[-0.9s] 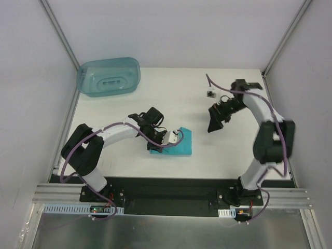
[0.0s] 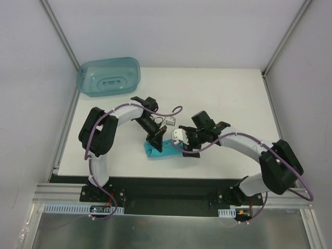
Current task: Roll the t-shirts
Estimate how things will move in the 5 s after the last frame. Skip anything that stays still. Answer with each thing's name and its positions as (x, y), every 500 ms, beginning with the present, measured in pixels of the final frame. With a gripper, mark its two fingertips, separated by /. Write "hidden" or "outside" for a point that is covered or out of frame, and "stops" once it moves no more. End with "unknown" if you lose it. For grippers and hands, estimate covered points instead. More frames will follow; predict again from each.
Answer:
teal t-shirt: (167, 149) (167, 150) (164, 151) (165, 151) (167, 153) (168, 154) (170, 153) (169, 150) (161, 138) (147, 98) (126, 73)
robot's left gripper: (162, 150)/(162, 151) (157, 148)/(157, 148) (153, 145)/(153, 145) (141, 137)/(142, 139) (154, 147)/(152, 160) (166, 148)/(162, 161) (169, 146)/(165, 159) (170, 148)/(169, 151) (162, 136)/(161, 140) (148, 98)/(149, 102) (114, 51)/(116, 55)
robot's right gripper: (185, 157)/(182, 139) (181, 151)/(179, 149) (177, 150)/(176, 149) (177, 150)/(176, 150) (178, 153)/(178, 153) (178, 153)/(178, 153) (178, 154)/(179, 154) (177, 150)/(180, 150) (214, 118)/(220, 111) (216, 124)/(223, 116) (212, 121)/(219, 115)

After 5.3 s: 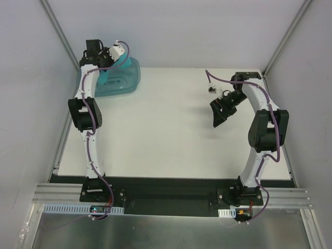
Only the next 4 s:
teal t-shirt: (114, 67) (117, 81) (118, 85) (119, 91) (119, 94) (119, 94) (118, 95) (116, 96) (114, 97)
translucent blue plastic bin: (109, 77) (109, 77) (109, 77) (113, 82) (115, 84) (115, 84) (113, 84) (117, 86) (120, 88)
robot's left gripper: (108, 61)/(111, 64) (116, 78)/(118, 81) (119, 83)/(120, 86) (121, 90)/(121, 94) (119, 88)/(120, 96) (122, 72)/(122, 73) (136, 90)/(136, 90) (132, 88)/(135, 91) (131, 59)/(143, 72)
robot's right gripper: (214, 126)/(221, 120) (212, 131)/(219, 125) (212, 136)/(218, 129) (213, 138)/(219, 132) (217, 136)/(223, 130) (216, 132)/(222, 128) (215, 132)/(222, 128) (215, 128)/(221, 122) (213, 103)/(226, 95)

